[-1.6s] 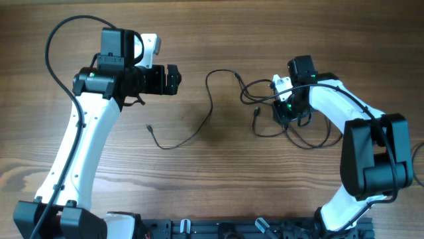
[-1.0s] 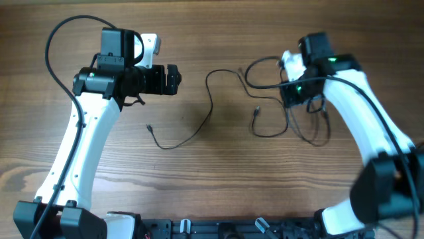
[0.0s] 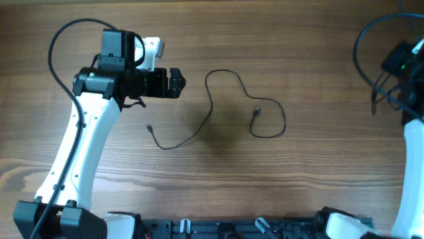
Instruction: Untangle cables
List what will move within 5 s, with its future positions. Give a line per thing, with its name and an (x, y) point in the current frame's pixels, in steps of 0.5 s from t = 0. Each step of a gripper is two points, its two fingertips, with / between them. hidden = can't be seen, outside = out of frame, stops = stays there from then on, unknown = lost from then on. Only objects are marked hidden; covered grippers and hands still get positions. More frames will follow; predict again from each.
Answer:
black bundled cable: (396, 76) hidden hidden (423, 112) (418, 101) stops
robot's left gripper: (154, 80)/(184, 83) (161, 81)/(190, 84) (184, 79)/(212, 87) (184, 79)/(212, 87) (180, 78)/(209, 87) (162, 69)/(195, 79) (127, 80)/(164, 79) (114, 85)/(151, 78) stops
robot's right gripper: (410, 51)/(410, 51) outside outside outside outside (389, 69)/(417, 93) (292, 68)/(324, 69) (270, 88)/(297, 81) (264, 105)/(290, 99) (262, 107)/(287, 101) (263, 113)/(287, 106)

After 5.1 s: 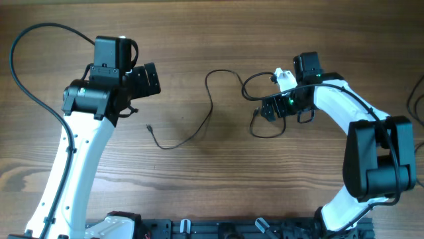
thin black USB cable: (224, 110) (216, 111) (208, 111) (210, 110) (268, 94) (286, 93) (278, 97) stops
robot's left gripper: (114, 84)/(151, 77) (114, 84)/(151, 77) (114, 86)/(151, 79) (118, 87)/(155, 80) (132, 94)/(167, 88) (147, 92)/(182, 90) (147, 91)/(182, 90) stops
robot's right gripper: (263, 113)/(287, 106) (250, 117)/(271, 108) (244, 113)/(244, 113) (253, 111)/(253, 111) (320, 64)/(320, 64) (312, 68)/(313, 68) (289, 94)/(290, 94) (278, 105)/(300, 110) (283, 105)/(303, 113) (283, 103)/(303, 112) (281, 101)/(302, 110)

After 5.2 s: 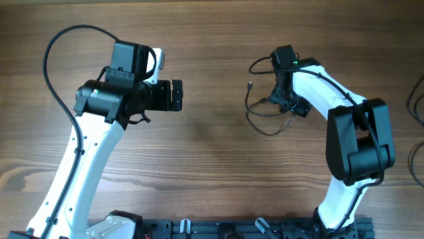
thin black USB cable: (277, 99) (275, 94) (311, 82) (348, 69) (366, 41) (405, 35) (416, 43) (419, 54) stops
robot's left gripper: (146, 92)/(181, 94) (146, 92)/(181, 94) (146, 92)/(181, 94) (146, 92)/(181, 94) (147, 86)/(182, 88) (152, 87)/(186, 89) (162, 88)/(196, 92) (162, 88)/(196, 92) (162, 87)/(196, 92) (163, 81)/(197, 91) (151, 68)/(186, 76)
robot's right gripper: (281, 102)/(301, 111) (289, 108)/(290, 108) (296, 81)/(297, 81) (353, 59)/(353, 59) (388, 5)/(388, 5) outside outside outside outside outside outside

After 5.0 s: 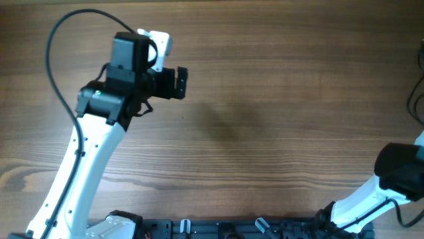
robot's left gripper: (151, 68)/(186, 76) (127, 61)/(165, 66) (126, 33)/(166, 39) (137, 32)/(173, 37) (157, 48)/(190, 55) (154, 45)/(188, 51) stops
robot's right gripper: outside (358, 29)/(401, 43) (280, 4)/(323, 0) (268, 22)/(305, 22) (264, 43)/(298, 43) (263, 39)/(297, 41) (264, 45)/(298, 46) stops

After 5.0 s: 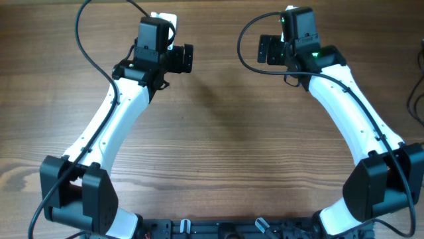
robot's left gripper: (154, 46)/(188, 51) (154, 45)/(187, 51) (142, 47)/(179, 52) (119, 97)/(156, 99) (110, 125)/(146, 122) (105, 131)/(138, 125) (108, 127)/(139, 122) (110, 129)/(142, 124) (107, 127)/(144, 126) stops

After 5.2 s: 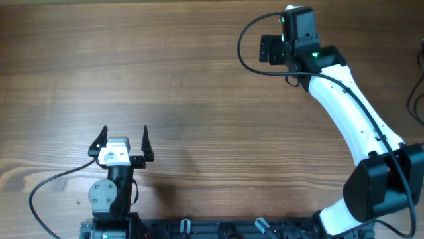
robot's right gripper: (268, 44)/(303, 44) (295, 60)/(330, 64) (307, 92)/(341, 97) (316, 111)/(350, 112) (313, 117)/(349, 116) (306, 120)/(339, 119) (303, 123)/(338, 120) stops

